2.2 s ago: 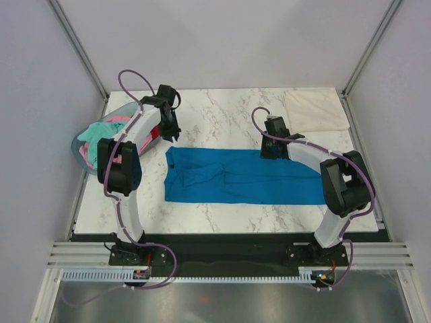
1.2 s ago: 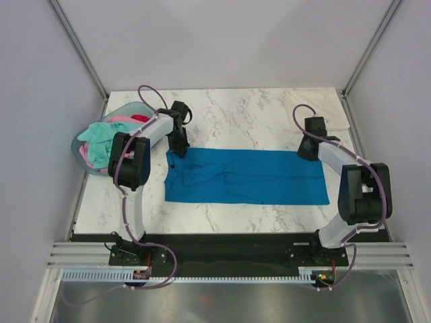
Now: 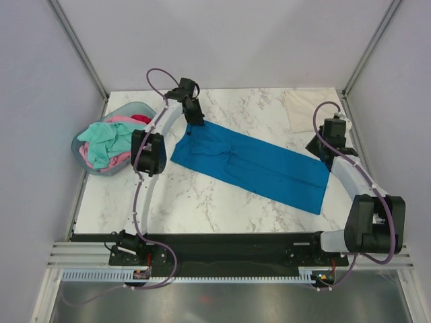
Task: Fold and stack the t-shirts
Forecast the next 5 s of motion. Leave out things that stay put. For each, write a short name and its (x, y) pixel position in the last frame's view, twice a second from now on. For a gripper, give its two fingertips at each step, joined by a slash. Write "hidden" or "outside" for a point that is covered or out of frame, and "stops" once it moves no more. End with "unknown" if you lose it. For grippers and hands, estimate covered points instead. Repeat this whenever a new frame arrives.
blue t-shirt: (251, 165) (251, 165) (251, 165) (251, 165) (251, 165) (251, 165) (252, 163) (256, 159) (258, 156) stops
robot's left gripper: (203, 125)/(204, 124) (193, 123)/(195, 122) (198, 148)/(199, 148) (195, 150)/(196, 150) (193, 144)/(194, 143) (190, 154)/(190, 154) (189, 161)/(189, 161) (199, 137)/(199, 137) (201, 124)/(201, 124) (215, 131)/(216, 131) (210, 134)/(211, 134)
robot's right gripper: (308, 145)/(311, 147) (264, 145)/(268, 147) (231, 141)/(238, 140) (233, 149)/(233, 149) (234, 148)/(239, 148) (242, 134)/(247, 133) (251, 142)/(257, 142) (261, 132)/(267, 132) (277, 150)/(284, 151) (254, 153)/(259, 152) (252, 159)/(257, 157)

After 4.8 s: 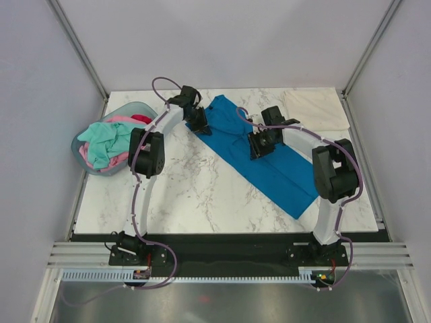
robot's right gripper: (251, 159)/(256, 156) (254, 161)/(258, 159) (254, 161)/(258, 159) (257, 161)/(257, 161) (259, 161)/(259, 161) (260, 163)/(260, 163) (271, 156)/(274, 156) (300, 184)/(303, 185) (307, 194)/(309, 196) (311, 198)/(313, 201) (315, 177)/(318, 182)

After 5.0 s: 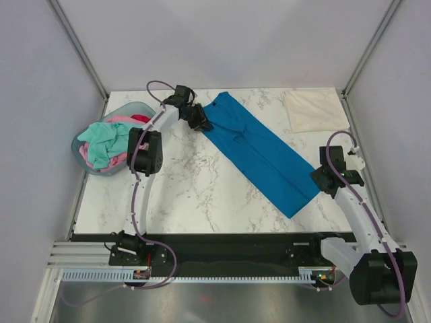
blue t-shirt: (258, 154) (258, 154) (258, 154) (256, 155) (247, 163) (240, 169) (240, 169) (240, 169) (238, 164) (236, 159) (236, 159)
robot's left gripper: (210, 130)/(213, 128) (225, 139)/(226, 138) (258, 167)/(258, 167) (254, 179)/(254, 179) (234, 187)/(234, 187) (214, 173)/(214, 173) (198, 128)/(198, 128) (204, 131)/(204, 131) (202, 122)/(202, 122) (206, 119)/(206, 119) (210, 124)/(210, 124)
robot's right gripper: (315, 177)/(318, 182) (301, 160)/(306, 163) (296, 153)/(301, 156) (295, 153)/(300, 156) (291, 155)/(296, 157) (284, 162)/(289, 165) (280, 162)/(285, 165) (280, 152)/(285, 155) (280, 148)/(285, 151) (280, 149)/(285, 152) (279, 163)/(285, 166)

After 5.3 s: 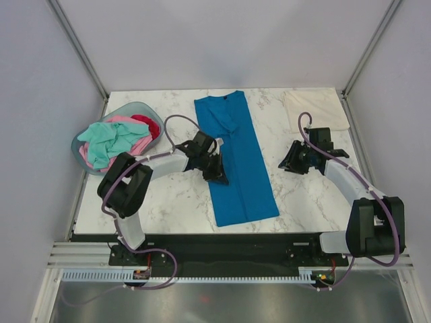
blue t-shirt: (236, 159) (233, 161) (229, 164) (228, 164) (228, 164) (228, 164) (228, 163) (228, 162) (226, 151) (226, 141) (225, 137)
robot's left gripper: (227, 182)/(227, 182) (218, 201)/(218, 201) (206, 200)/(210, 200) (194, 222)/(202, 221) (197, 228)/(204, 226) (200, 228)/(202, 228) (202, 226)/(202, 226) (206, 216)/(206, 216) (207, 180)/(207, 180) (202, 147)/(202, 147) (202, 135)/(202, 135)
robot's right gripper: (279, 166)/(285, 169) (271, 189)/(279, 191) (262, 213)/(271, 215) (261, 219)/(269, 221) (261, 220)/(268, 223) (260, 222)/(266, 224) (262, 221)/(262, 221) (261, 214)/(261, 214) (250, 182)/(250, 182) (249, 153)/(249, 153) (249, 136)/(249, 136)

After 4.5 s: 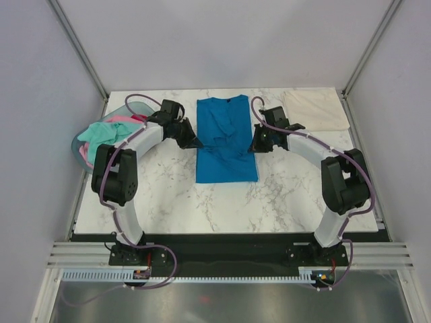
blue t-shirt: (226, 140) (225, 137) (224, 135) (224, 135) (224, 135) (225, 145) (226, 154) stops
robot's left gripper: (202, 146)/(202, 146) (202, 134)/(202, 134) (200, 132)/(200, 132) (189, 140)/(196, 135) (191, 168)/(199, 164) (198, 174)/(198, 174) (192, 196)/(197, 194) (204, 164)/(208, 162) (200, 159)/(204, 157) (199, 158)/(205, 156) (190, 179)/(199, 176)
robot's right gripper: (249, 151)/(249, 151) (249, 135)/(249, 135) (247, 130)/(247, 130) (252, 137)/(259, 139) (250, 163)/(258, 164) (254, 175)/(254, 175) (261, 195)/(265, 195) (255, 163)/(255, 163) (252, 155)/(252, 155) (254, 154)/(254, 154) (262, 168)/(270, 170)

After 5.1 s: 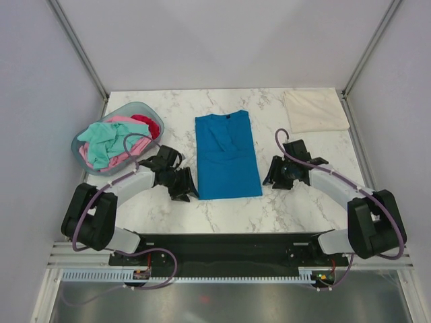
blue t-shirt: (228, 157) (228, 157) (228, 157) (228, 157) (229, 160) (230, 168) (230, 172) (228, 164) (225, 157) (224, 153) (224, 153)
robot's left gripper: (190, 199)/(198, 196) (196, 200)/(202, 198) (198, 200)/(200, 199) (199, 199)/(199, 199) (201, 197)/(201, 197) (203, 209)/(203, 209) (210, 204)/(210, 204) (199, 163)/(199, 163) (192, 140)/(192, 140) (191, 129)/(194, 127) (198, 134)/(201, 133)
robot's right gripper: (263, 183)/(272, 187) (259, 195)/(267, 199) (259, 193)/(265, 197) (259, 194)/(259, 194) (264, 197)/(264, 197) (272, 198)/(272, 198) (275, 186)/(275, 186) (256, 152)/(256, 152) (243, 129)/(243, 129) (244, 126)/(249, 128) (245, 141)/(251, 143)

